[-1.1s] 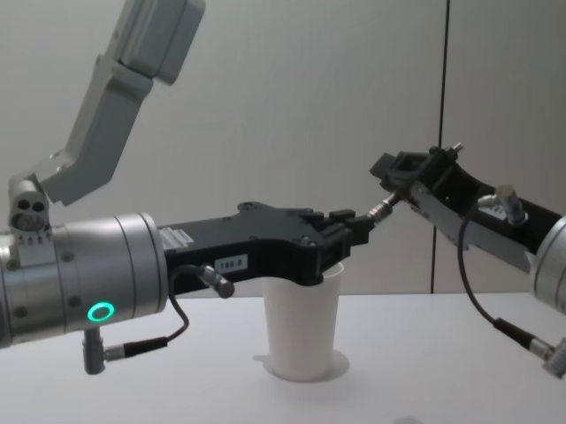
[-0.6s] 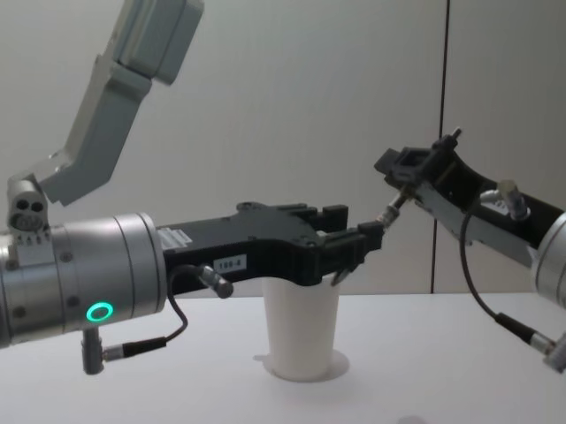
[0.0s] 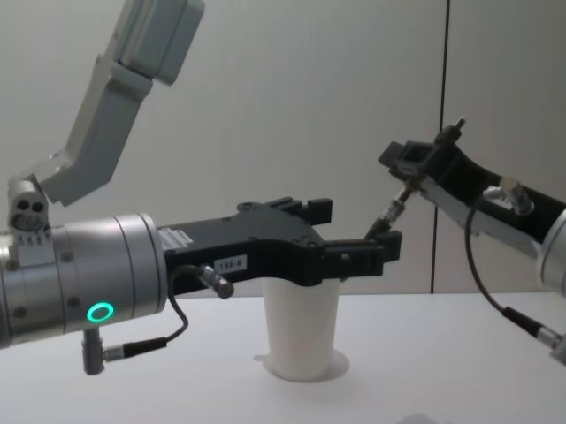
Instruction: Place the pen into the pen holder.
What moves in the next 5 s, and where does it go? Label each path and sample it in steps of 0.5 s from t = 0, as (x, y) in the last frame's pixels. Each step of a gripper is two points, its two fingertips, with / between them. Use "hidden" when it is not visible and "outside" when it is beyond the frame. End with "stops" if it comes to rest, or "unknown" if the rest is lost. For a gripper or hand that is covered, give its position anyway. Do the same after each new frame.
black pen: (402, 200) (418, 184) (417, 177) (389, 182) (360, 186) hidden hidden hidden hidden hidden hidden
right gripper: (385, 157)/(395, 150) (398, 143)/(407, 138) (394, 138)/(404, 134) (365, 145)/(376, 141) (336, 152)/(349, 149) (316, 160)/(333, 156) (299, 167)/(321, 164) (281, 175)/(309, 172) (272, 176)/(314, 171) (268, 173)/(324, 168) (283, 165)/(339, 161)

